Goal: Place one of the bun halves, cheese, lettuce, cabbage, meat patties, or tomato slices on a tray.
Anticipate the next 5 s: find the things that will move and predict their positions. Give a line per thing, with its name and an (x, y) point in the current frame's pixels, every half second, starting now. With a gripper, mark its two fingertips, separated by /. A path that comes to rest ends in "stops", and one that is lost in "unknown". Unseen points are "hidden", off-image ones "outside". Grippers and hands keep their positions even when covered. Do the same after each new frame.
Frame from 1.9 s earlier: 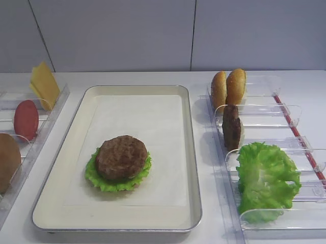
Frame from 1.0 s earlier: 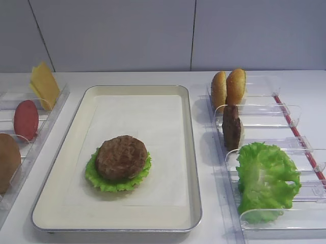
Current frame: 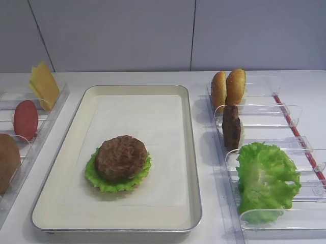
yellow cheese slice: (45, 85) (45, 85) (45, 85) (45, 85) (44, 87) (44, 86) (42, 77) (34, 67) (42, 74) (90, 114) (104, 129)
robot's left gripper: outside outside/(11, 51) (29, 65)/(44, 64) (40, 71)/(54, 70) (43, 72)/(54, 71) (47, 78)/(51, 78) (42, 64)/(42, 64) (31, 56)/(31, 56) (34, 57)/(34, 57) (86, 108)/(86, 108) (99, 116)/(99, 116)

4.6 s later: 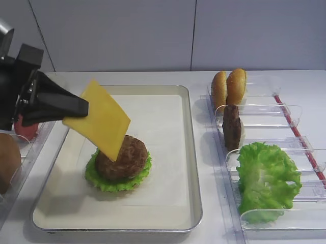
yellow cheese slice: (97, 120) (105, 130) (114, 140) (122, 150) (119, 150) (117, 154) stops
robot's left gripper: (88, 111)/(88, 111) (103, 118)/(103, 118) (113, 132)/(113, 132) (109, 148)/(109, 148) (105, 151)/(105, 151) (101, 158)/(106, 152) (100, 160)/(108, 150) (100, 157)/(109, 147) (92, 157)/(103, 149) (52, 143)/(67, 138) (11, 117)/(29, 117)

